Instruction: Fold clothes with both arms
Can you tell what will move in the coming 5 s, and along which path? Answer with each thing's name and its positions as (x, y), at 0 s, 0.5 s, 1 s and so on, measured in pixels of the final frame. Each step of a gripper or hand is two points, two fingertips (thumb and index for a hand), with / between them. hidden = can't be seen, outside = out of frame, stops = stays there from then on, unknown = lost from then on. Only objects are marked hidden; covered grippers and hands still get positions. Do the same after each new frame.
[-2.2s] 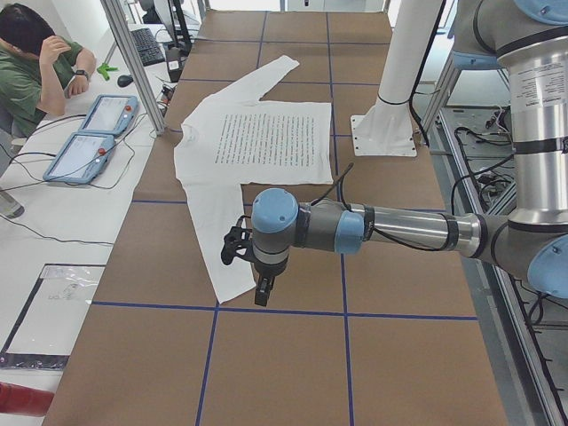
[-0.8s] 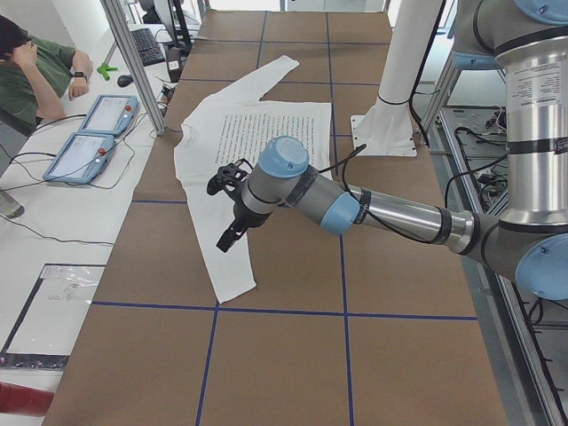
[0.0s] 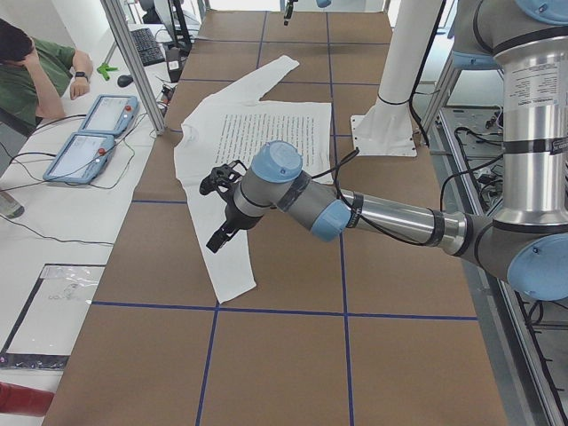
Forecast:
robot's left gripper: (213, 249)/(236, 227) (214, 249)/(236, 228) (214, 250)/(237, 228) (215, 252)/(237, 230) (215, 252)/(238, 230) (220, 250)/(242, 227) (221, 249)/(243, 227) (221, 250)/(243, 227) (221, 250)/(243, 228) (221, 254)/(243, 230) (221, 258)/(242, 234)
robot's right gripper: (286, 27)/(286, 21) (285, 47)/(286, 40) (287, 56)/(287, 49) (287, 59)/(287, 53) (285, 62)/(285, 57) (285, 61)/(284, 59) (283, 57)/(283, 57) (271, 49)/(271, 49) (249, 55)/(249, 55) (221, 79)/(221, 79) (221, 117)/(221, 117)

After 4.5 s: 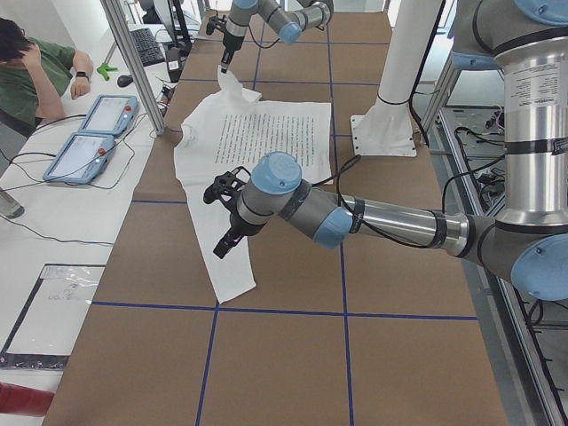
hand on the left: (20, 56)/(25, 43) (18, 57)/(21, 44) (17, 57)/(17, 46) (16, 58)/(13, 48) (16, 58)/(14, 49) (16, 58)/(15, 49) (15, 57)/(21, 46) (15, 56)/(25, 44) stops
robot's left gripper: (221, 253)/(243, 230) (221, 258)/(242, 234) (221, 259)/(242, 235) (221, 259)/(242, 235) (221, 259)/(242, 235) (206, 254)/(229, 232) (212, 267)/(237, 249) (229, 278)/(251, 261) (238, 287)/(259, 271) (237, 289)/(257, 274) (239, 290)/(256, 277)
robot's right gripper: (222, 76)/(222, 76) (220, 116)/(221, 115) (222, 127)/(222, 127) (221, 128)/(221, 128) (219, 128)/(225, 119) (214, 108)/(223, 96) (224, 59)/(229, 49) (250, 35)/(249, 26) (259, 33)/(258, 25) stops

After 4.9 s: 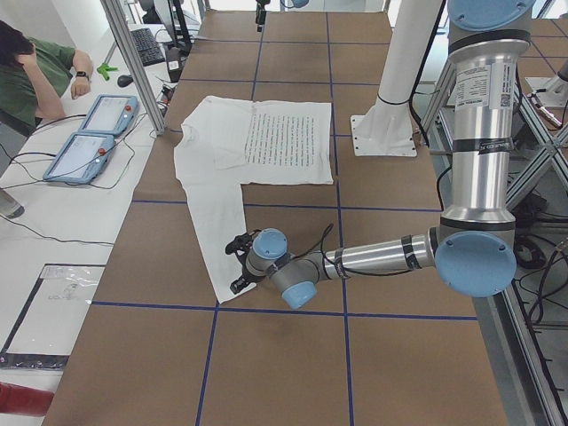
white long-sleeved shirt with printed text: (241, 165) (241, 165) (241, 165) (241, 165) (242, 162) (243, 157) (244, 152) (247, 148) (250, 144) stops
robot's left gripper: (238, 289)/(255, 277) (242, 291)/(258, 279) (246, 289)/(256, 282) (251, 282)/(252, 281) (243, 265)/(243, 265) (219, 223)/(219, 223) (202, 167)/(202, 167) (215, 116)/(216, 115) (243, 100)/(243, 100) (256, 103)/(256, 102) (256, 106)/(261, 95)

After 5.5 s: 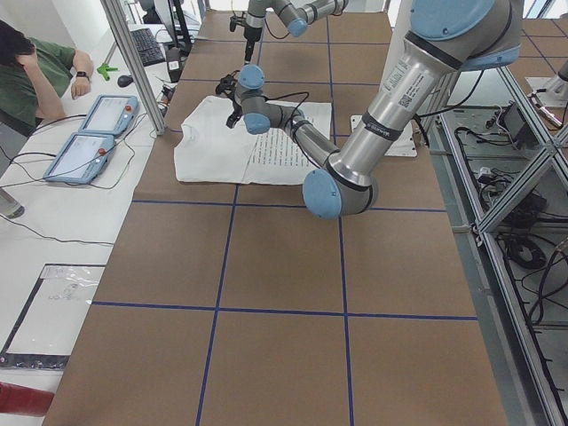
hand on the left: (16, 57)/(26, 44) (12, 57)/(22, 44) (19, 55)/(29, 43) (45, 49)/(54, 40) (39, 46)/(40, 39) (22, 44)/(13, 38) (20, 42)/(14, 35) (20, 41)/(20, 30) (20, 39)/(26, 26) (23, 40)/(33, 28) (13, 49)/(17, 36)
robot's left gripper: (232, 126)/(245, 110) (211, 144)/(228, 130) (209, 146)/(227, 133) (209, 147)/(227, 133) (210, 147)/(228, 133) (210, 146)/(228, 133) (213, 143)/(230, 129) (248, 139)/(261, 121) (292, 151)/(299, 132) (320, 171)/(323, 152) (323, 182)/(324, 164)
robot's right gripper: (247, 68)/(249, 58) (242, 99)/(245, 86) (252, 117)/(254, 102) (257, 124)/(258, 109) (260, 123)/(260, 107) (261, 109)/(258, 92) (266, 87)/(263, 72) (282, 73)/(282, 62) (306, 80)/(307, 72) (316, 86)/(318, 78) (317, 86)/(319, 79)

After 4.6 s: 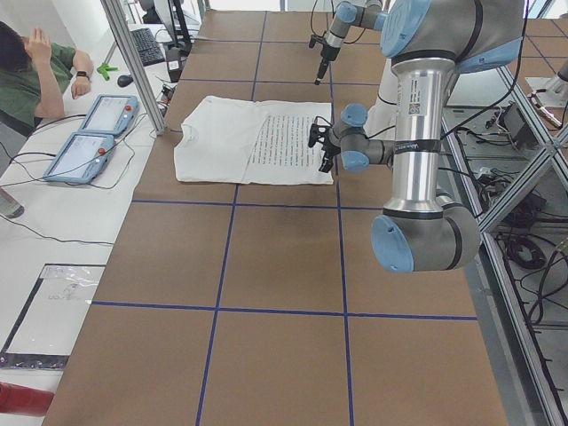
hand on the left: (23, 41)/(35, 28) (11, 51)/(13, 38) (4, 57)/(0, 43) outside outside outside outside outside outside outside outside
robot's left gripper: (322, 174)/(324, 155) (323, 183)/(324, 165) (324, 186)/(325, 174) (326, 182)/(326, 179) (326, 183)/(327, 180) (327, 174)/(327, 174) (328, 159)/(328, 159) (328, 157)/(328, 157) stops
robot's right gripper: (316, 86)/(318, 78) (317, 86)/(319, 79) (317, 86)/(319, 79) (317, 87)/(319, 79) (317, 87)/(319, 79) (320, 89)/(322, 82) (324, 99)/(326, 92) (327, 103)/(327, 99) stops

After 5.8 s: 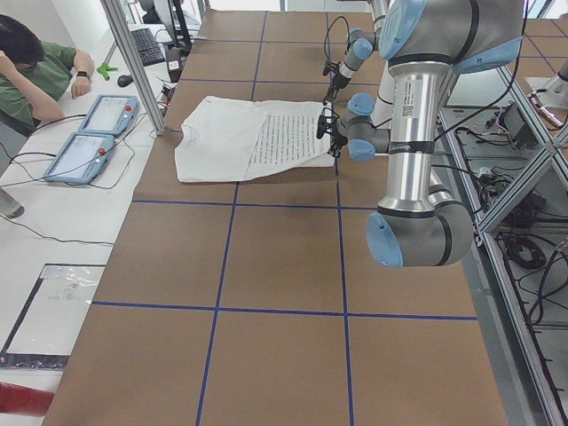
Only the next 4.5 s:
white long-sleeved shirt with printed text: (252, 139) (252, 139) (252, 139) (252, 139) (255, 138) (267, 130) (272, 124) (258, 129) (252, 131) (248, 133)
robot's left gripper: (329, 153)/(329, 153) (329, 153)/(329, 153) (329, 153)/(329, 153) (330, 153)/(330, 153) (330, 151)/(330, 150) (341, 128)/(341, 128) (328, 106)/(329, 106) (282, 107)/(282, 107) (242, 118)/(242, 118) (212, 146)/(212, 146)
robot's right gripper: (324, 106)/(324, 103) (323, 106)/(324, 101) (325, 107)/(325, 100) (325, 107)/(325, 103) (324, 103)/(324, 102) (331, 67)/(331, 67) (321, 48)/(321, 47) (288, 39)/(288, 39) (249, 46)/(249, 46) (225, 70)/(225, 70)

